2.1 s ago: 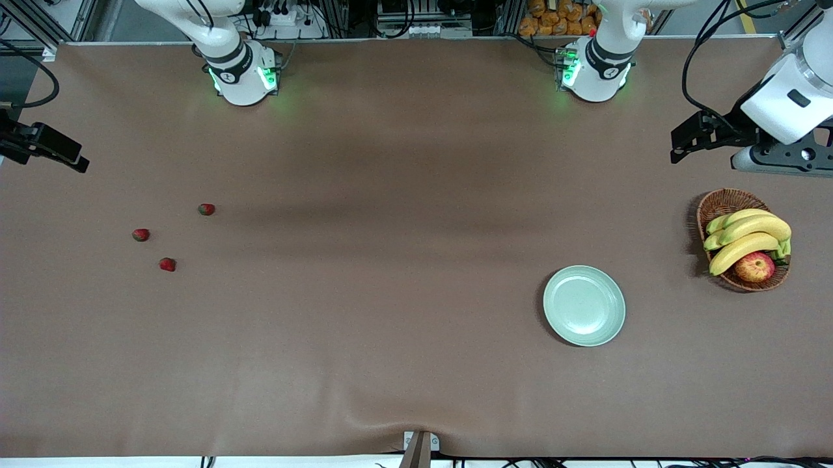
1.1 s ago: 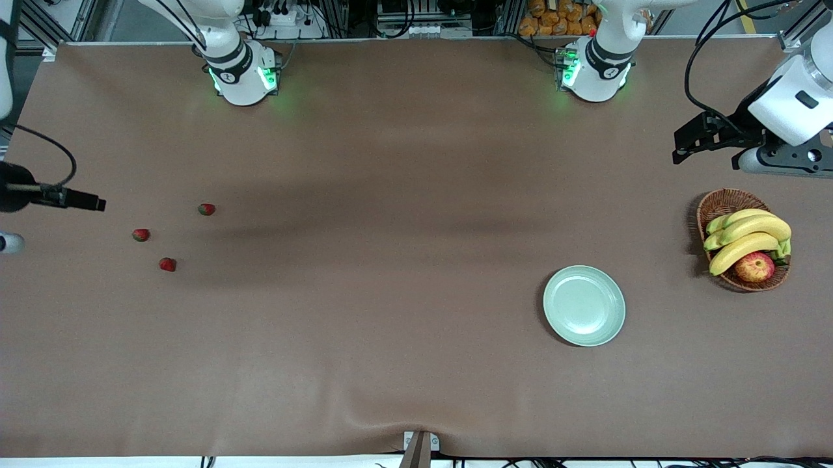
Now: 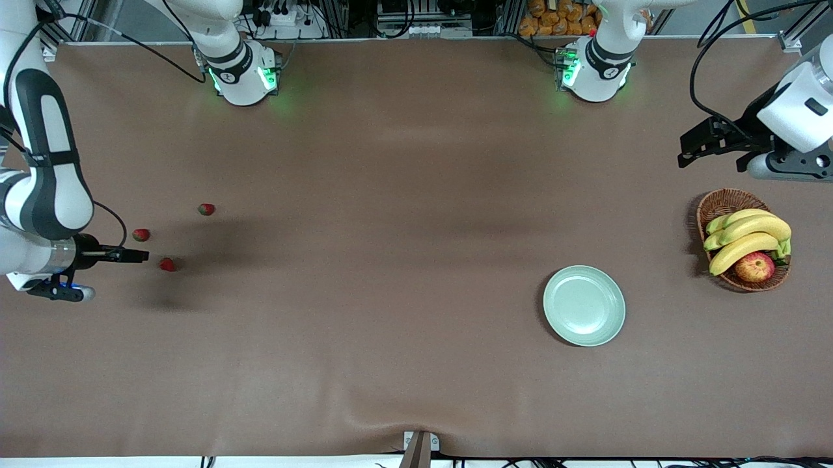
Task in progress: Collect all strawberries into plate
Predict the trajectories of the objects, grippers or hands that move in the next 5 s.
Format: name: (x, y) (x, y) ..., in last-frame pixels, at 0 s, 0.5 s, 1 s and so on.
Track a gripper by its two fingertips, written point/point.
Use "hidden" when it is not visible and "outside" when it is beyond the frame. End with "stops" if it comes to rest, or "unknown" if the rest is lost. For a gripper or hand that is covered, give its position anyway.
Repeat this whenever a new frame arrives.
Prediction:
robot's right gripper: (112, 250)/(145, 255) (127, 260)/(159, 265) (140, 264)/(170, 269) (156, 259)/(179, 262) (165, 262)/(175, 263) (167, 261)/(178, 263) (207, 261)/(217, 264) (276, 250)/(286, 256) (354, 234)/(363, 242) (406, 214)/(414, 222) (415, 208)/(423, 215)

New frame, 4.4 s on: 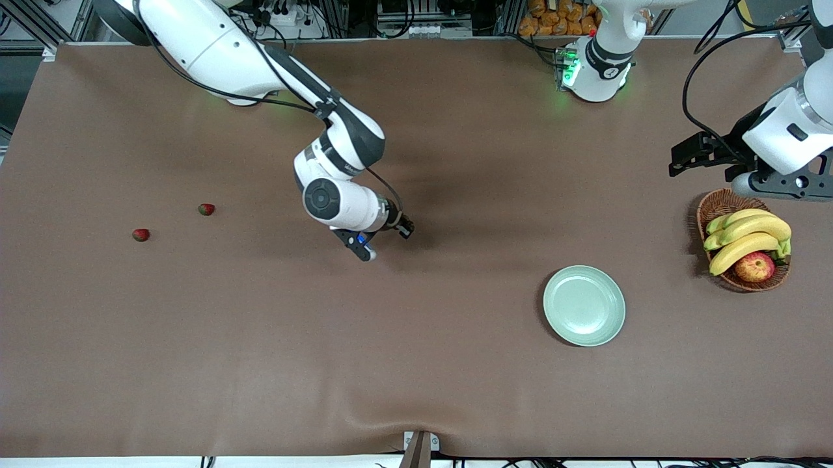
robot's left gripper: (672, 173)/(723, 177) (672, 173)/(723, 177) (671, 173)/(723, 177) (665, 173)/(716, 177) (603, 194)/(651, 202) (490, 213)/(534, 217) (429, 219)/(469, 219) (403, 217)/(439, 217) (392, 221)/(425, 219) (394, 218)/(425, 210) (397, 224)/(427, 211)
robot's right gripper: (402, 216)/(410, 224) (415, 208)/(423, 215) (408, 206)/(425, 221) (382, 225)/(404, 250) (314, 252)/(338, 280) (223, 268)/(253, 287) (144, 264)/(177, 273) (115, 246)/(148, 252) (131, 244)/(163, 248) (112, 240)/(146, 240) (109, 233)/(138, 232)

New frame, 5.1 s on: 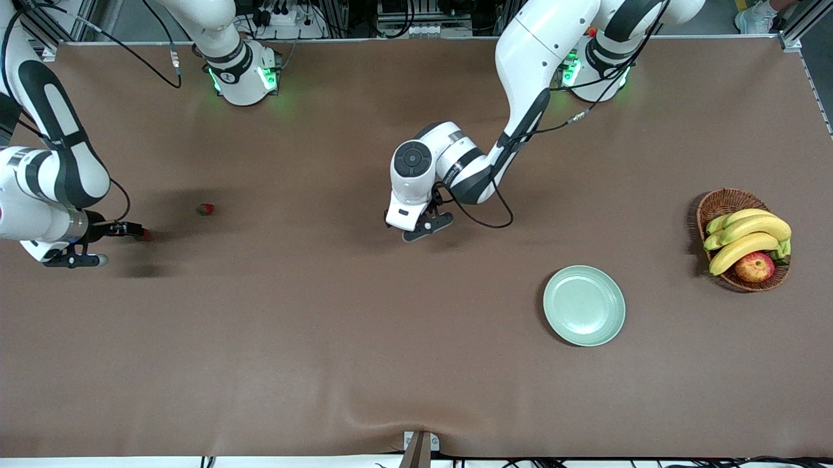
red strawberry: (141, 235) hidden hidden hidden hidden hidden hidden (265, 234) (333, 231) (381, 234) hidden
robot's left gripper: (398, 224)/(427, 211) (404, 221)/(428, 210) (411, 219)/(421, 214) (432, 245)/(442, 238) (525, 292)/(535, 284) (551, 300)/(561, 294) (575, 312)/(586, 307) (578, 311)/(591, 307) (567, 315)/(601, 305) (564, 316)/(597, 305) (560, 316)/(594, 306)
robot's right gripper: (112, 233)/(141, 232) (129, 233)/(149, 232) (132, 233)/(151, 233) (137, 233)/(147, 233) (126, 235)/(137, 234) (134, 234)/(145, 234) (185, 229)/(196, 233) (259, 227)/(269, 233) (328, 223)/(337, 231) (377, 225)/(385, 233) (404, 215)/(411, 223)

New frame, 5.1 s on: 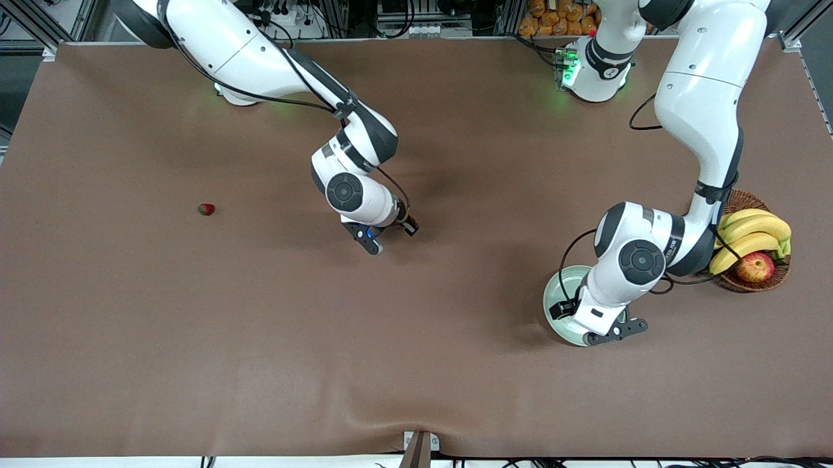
robot's left gripper: (560, 316)/(594, 306) (539, 313)/(572, 300) (514, 305)/(547, 292) (461, 279)/(494, 267) (413, 248)/(445, 235) (397, 230)/(427, 216) (399, 227)/(429, 215) (400, 221)/(427, 212) (403, 222)/(427, 214) (411, 221)/(423, 216) (435, 251)/(447, 245)
robot's right gripper: (404, 215)/(412, 222) (409, 205)/(421, 217) (378, 214)/(399, 240) (313, 232)/(337, 257) (229, 236)/(260, 254) (172, 227)/(207, 238) (146, 228)/(181, 235) (157, 229)/(189, 234) (177, 218)/(206, 221) (190, 211)/(212, 214) (201, 209)/(213, 210)

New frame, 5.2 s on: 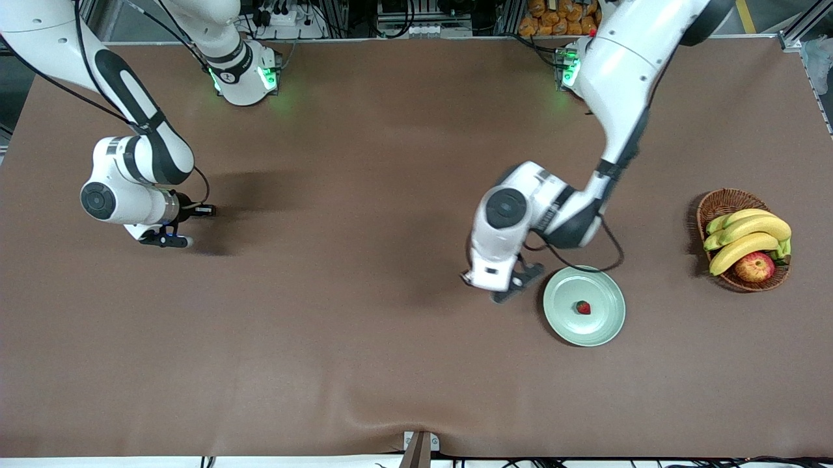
red strawberry: hidden hidden hidden (336, 207) (363, 206) (397, 203) (405, 200) (405, 199) (405, 199) hidden hidden
robot's left gripper: (477, 280)/(489, 272) (524, 298)/(535, 290) (557, 305)/(569, 297) (586, 313)/(597, 304) (601, 320)/(612, 311) (595, 322)/(610, 310) (586, 324)/(614, 303) (561, 312)/(591, 293) (513, 290)/(543, 271) (449, 247)/(479, 230) (398, 211)/(426, 195)
robot's right gripper: (202, 210)/(212, 210) (188, 210)/(199, 211) (219, 209)/(230, 212) (298, 201)/(309, 206) (359, 203)/(369, 209) (394, 198)/(403, 204) (402, 198)/(410, 205) (392, 198)/(414, 219) (366, 219)/(389, 245) (304, 234)/(331, 260) (236, 233)/(266, 255)

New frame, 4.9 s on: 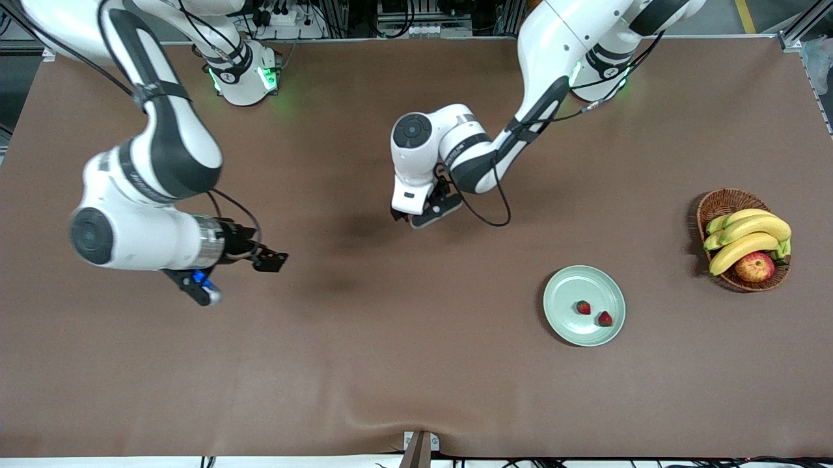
robot's left gripper: (407, 218)/(436, 202) (388, 203)/(412, 184) (390, 209)/(409, 185) (396, 212)/(413, 188) (400, 209)/(410, 194) (402, 206)/(408, 198) (427, 244)/(433, 235) (524, 303)/(528, 291) (559, 307)/(562, 296) (570, 309)/(574, 293) (575, 316)/(589, 283)
robot's right gripper: (256, 234)/(286, 257) (189, 216)/(228, 231) (104, 172)/(152, 179) (82, 170)/(128, 179) (57, 159)/(107, 165) (36, 160)/(86, 165) (34, 161)/(85, 165) (34, 160)/(85, 164) (44, 165)/(96, 168) (36, 164)/(92, 169) (36, 164)/(92, 169)

